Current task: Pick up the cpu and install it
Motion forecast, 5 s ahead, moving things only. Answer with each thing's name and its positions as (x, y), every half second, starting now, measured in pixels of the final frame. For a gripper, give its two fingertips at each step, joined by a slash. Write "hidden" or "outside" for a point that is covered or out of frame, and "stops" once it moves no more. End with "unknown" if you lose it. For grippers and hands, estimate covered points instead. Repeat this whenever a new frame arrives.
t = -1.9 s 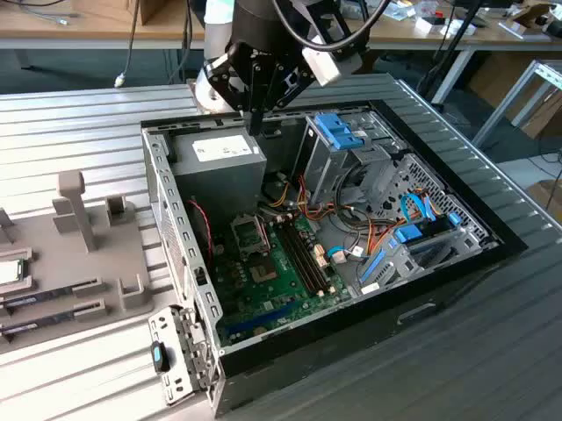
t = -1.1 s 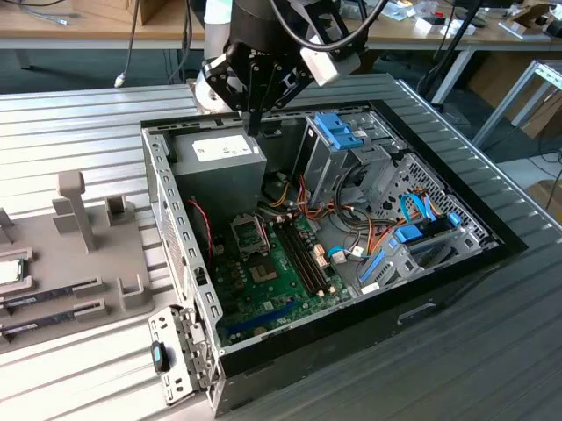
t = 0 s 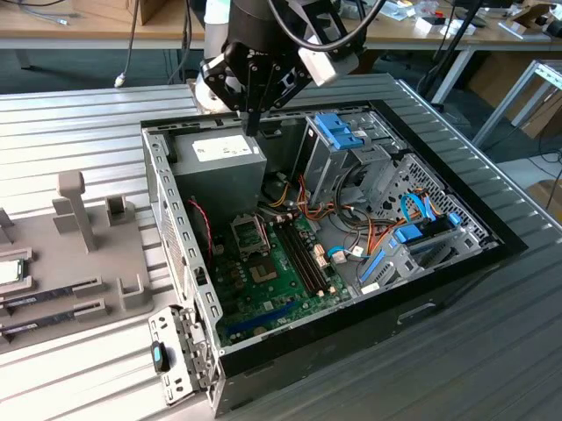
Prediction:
gripper: (251, 132)/(250, 132) (249, 133)/(249, 133) (248, 133)/(247, 133) (247, 133)/(246, 133) (246, 133)/(246, 133) (245, 133)/(245, 133) (244, 133)/(244, 133) (243, 133)/(243, 133) (242, 134)/(241, 134) stops

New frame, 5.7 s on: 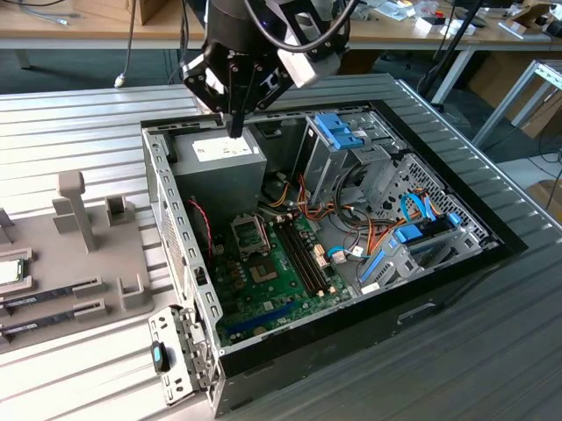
gripper: (236, 134)/(235, 134) (234, 135)/(233, 135) (231, 135)/(231, 135) (230, 135)/(229, 135) (228, 135)/(228, 135) (226, 136)/(226, 136) (224, 136)/(223, 136) (222, 136)/(222, 136) (220, 136)/(220, 136) (218, 137)/(217, 137) (215, 137)/(214, 137)

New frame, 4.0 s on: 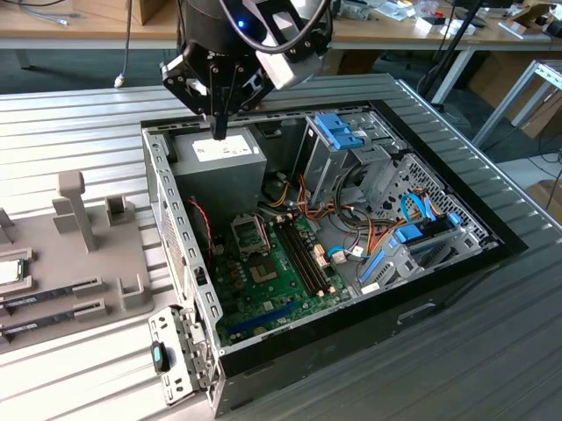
gripper: (220, 136)/(220, 136) (218, 137)/(217, 137) (215, 137)/(214, 137) (212, 137)/(212, 137) (209, 138)/(209, 138) (206, 138)/(206, 138) (203, 138)/(203, 138) (200, 139)/(199, 139) (197, 139)/(197, 139) (195, 139)/(195, 139) (192, 140)/(192, 140)

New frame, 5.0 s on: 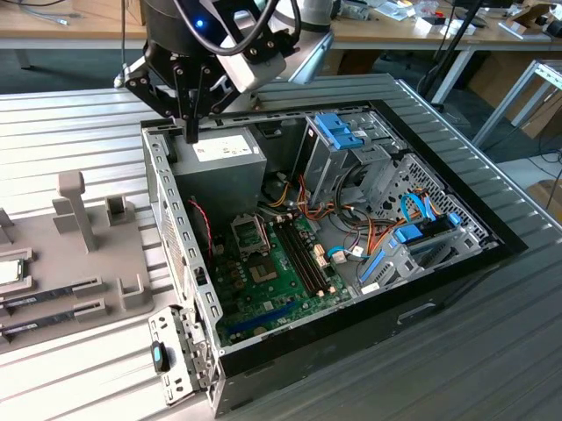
gripper: (192, 140)/(192, 140) (189, 140)/(188, 140) (186, 140)/(186, 141) (183, 141)/(182, 141) (180, 141)/(180, 141) (178, 142)/(177, 142) (174, 142)/(174, 142) (171, 142)/(170, 142) (168, 143)/(167, 143) (165, 143)/(164, 143) (162, 143)/(162, 144)

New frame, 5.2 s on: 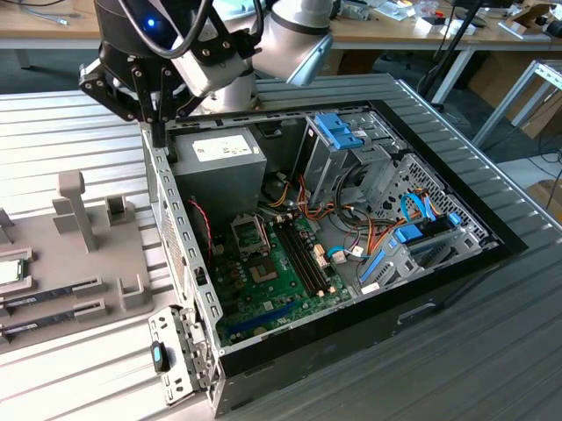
gripper: (161, 144)/(160, 144) (157, 144)/(157, 144) (154, 144)/(154, 144) (152, 145)/(151, 145) (150, 145)/(149, 145) (147, 145)/(147, 145) (144, 146)/(143, 146) (141, 146)/(140, 146) (137, 147)/(136, 147) (132, 147)/(132, 147) (130, 147)/(130, 148)

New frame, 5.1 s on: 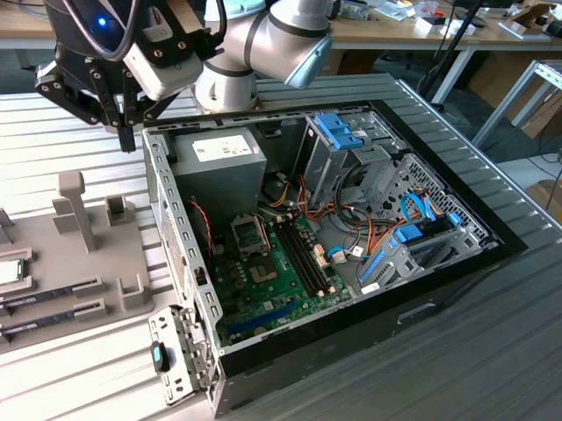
gripper: (130, 148)/(129, 148) (127, 148)/(126, 148) (122, 149)/(121, 149) (119, 149)/(118, 149) (116, 149)/(116, 149) (114, 150)/(114, 150) (111, 150)/(111, 150) (108, 150)/(107, 150) (105, 151)/(104, 151) (100, 151)/(100, 151) (97, 152)/(96, 152)

